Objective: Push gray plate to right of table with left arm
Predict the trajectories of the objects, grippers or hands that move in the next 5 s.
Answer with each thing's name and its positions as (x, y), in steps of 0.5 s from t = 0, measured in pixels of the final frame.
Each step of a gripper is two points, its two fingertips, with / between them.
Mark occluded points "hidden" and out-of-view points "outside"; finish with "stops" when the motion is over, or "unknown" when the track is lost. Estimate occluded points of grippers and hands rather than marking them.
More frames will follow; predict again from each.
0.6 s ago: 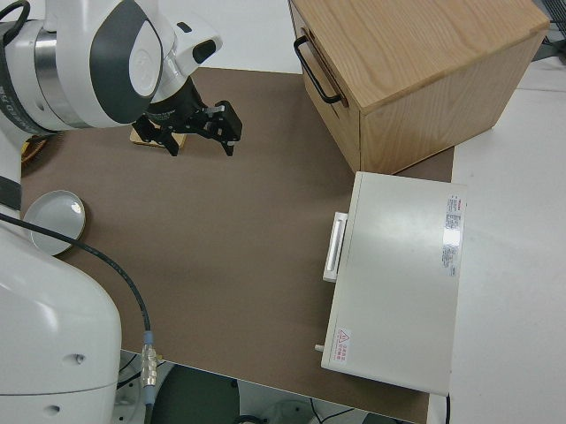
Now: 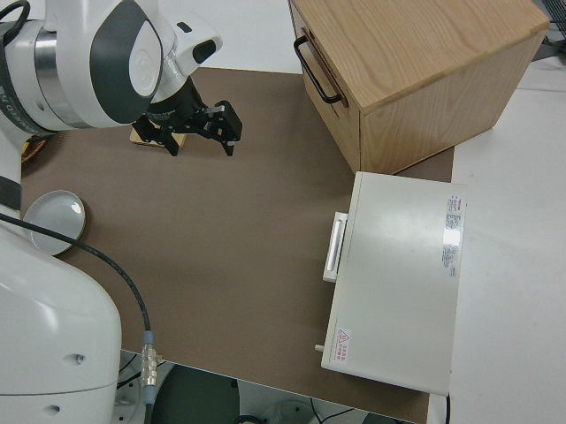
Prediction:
left gripper: outside outside outside outside outside outside outside (24, 220)/(9, 231) (32, 222)/(18, 232) (31, 222)/(22, 230) (31, 222)/(26, 229)

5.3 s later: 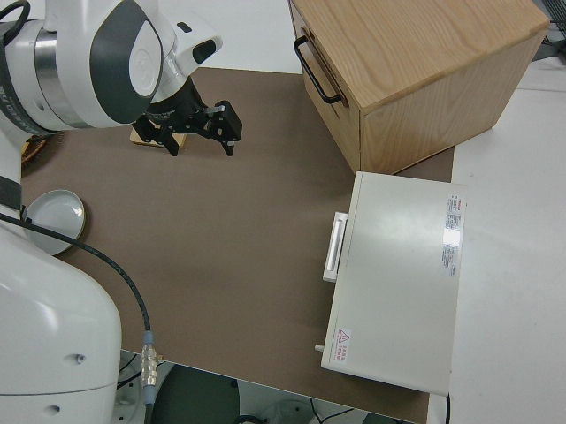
gray plate: (54, 222) (65, 222) (99, 225) (138, 228) (173, 231) (181, 232) stops
left gripper: (31, 223)/(28, 228) (41, 223)/(39, 229) (74, 228)/(71, 233) (113, 233)/(110, 238) (147, 238)/(144, 242) (154, 239)/(152, 244) (159, 238)/(145, 243) (152, 230)/(127, 236) (131, 215)/(100, 221) outside outside

